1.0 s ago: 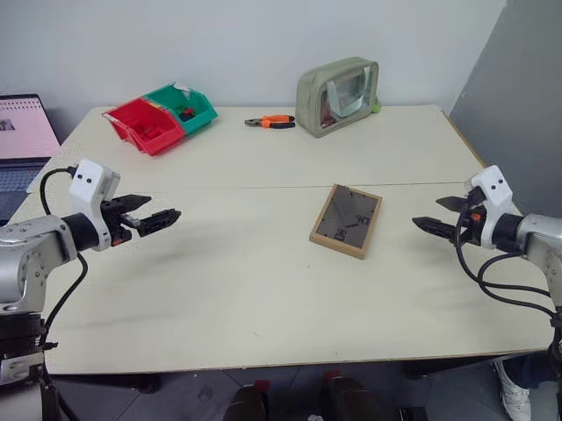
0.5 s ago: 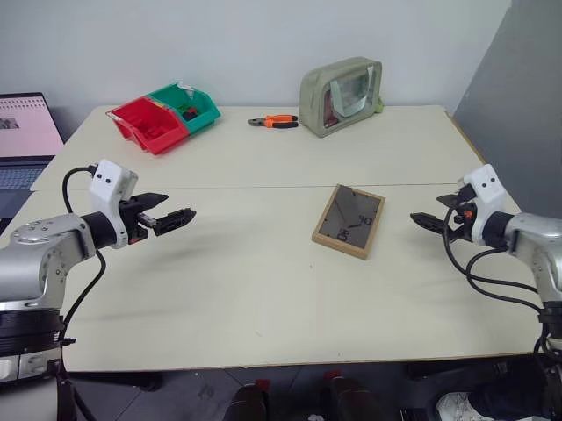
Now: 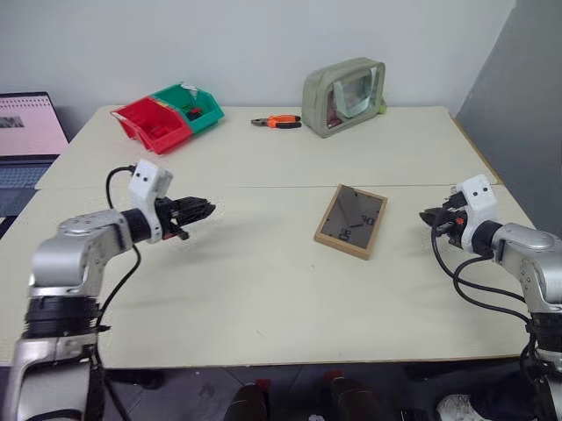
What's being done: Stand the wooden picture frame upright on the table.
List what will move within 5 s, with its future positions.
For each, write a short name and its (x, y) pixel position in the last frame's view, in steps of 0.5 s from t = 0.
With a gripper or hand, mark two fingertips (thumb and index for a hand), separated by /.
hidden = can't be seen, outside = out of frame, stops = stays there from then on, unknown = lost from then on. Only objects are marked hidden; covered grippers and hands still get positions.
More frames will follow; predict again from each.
wooden picture frame: (351, 221) (352, 221) (348, 220) (317, 239) (281, 255) (272, 259) (274, 258) (274, 258) (271, 260) (266, 263) (263, 244)
left gripper: (215, 207)/(208, 201) (281, 209)/(278, 206) (320, 227)/(317, 225) (291, 253)/(288, 251) (247, 262)/(244, 260) (241, 251)/(240, 248) (222, 263)/(218, 260) (236, 275)/(232, 273) (252, 281)/(247, 281) (264, 282)/(258, 285) (264, 265)/(260, 267)
right gripper: (419, 214)/(425, 210) (400, 211)/(404, 209) (372, 211)/(375, 209) (341, 228)/(343, 225) (308, 249)/(311, 246) (301, 254)/(304, 252) (317, 244)/(319, 241) (308, 248)/(310, 246) (299, 252)/(302, 249) (294, 255)/(297, 252) (300, 238)/(305, 233)
human hand: outside outside outside (544, 239)/(533, 235) (553, 235)/(537, 233) (518, 214)/(508, 210) (532, 227)/(523, 222) (531, 228)/(521, 223) (531, 227)/(522, 222) (536, 227)/(527, 221) (535, 225)/(526, 220)

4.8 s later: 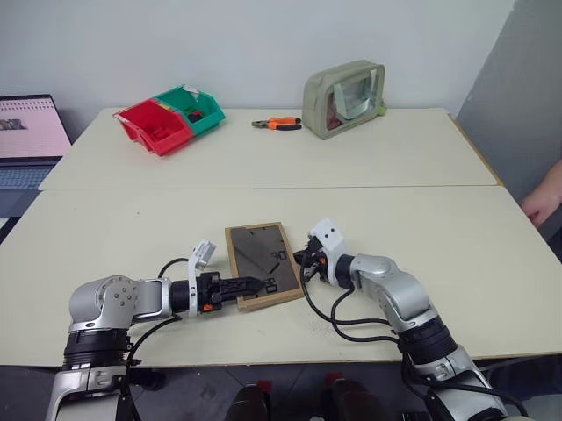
wooden picture frame: (264, 266) (261, 211) (265, 183) (271, 183) (275, 201) (282, 218) (290, 230) (299, 243) (297, 231) (279, 205) (253, 193)
left gripper: (266, 284)/(262, 287) (262, 236)/(257, 236) (263, 212)/(257, 212) (266, 214)/(261, 213) (271, 229)/(265, 228) (277, 244)/(271, 244) (284, 255)/(277, 257) (291, 267)/(284, 270) (259, 242)/(253, 249) (226, 226)/(208, 228) (211, 233)/(176, 219)
right gripper: (292, 256)/(295, 253) (312, 211)/(319, 202) (284, 183)/(298, 166) (256, 191)/(276, 167) (289, 215)/(304, 188) (313, 221)/(322, 205) (314, 218)/(321, 218) (314, 214)/(320, 232) (316, 208)/(320, 225) (296, 205)/(300, 211) (263, 218)/(267, 209)

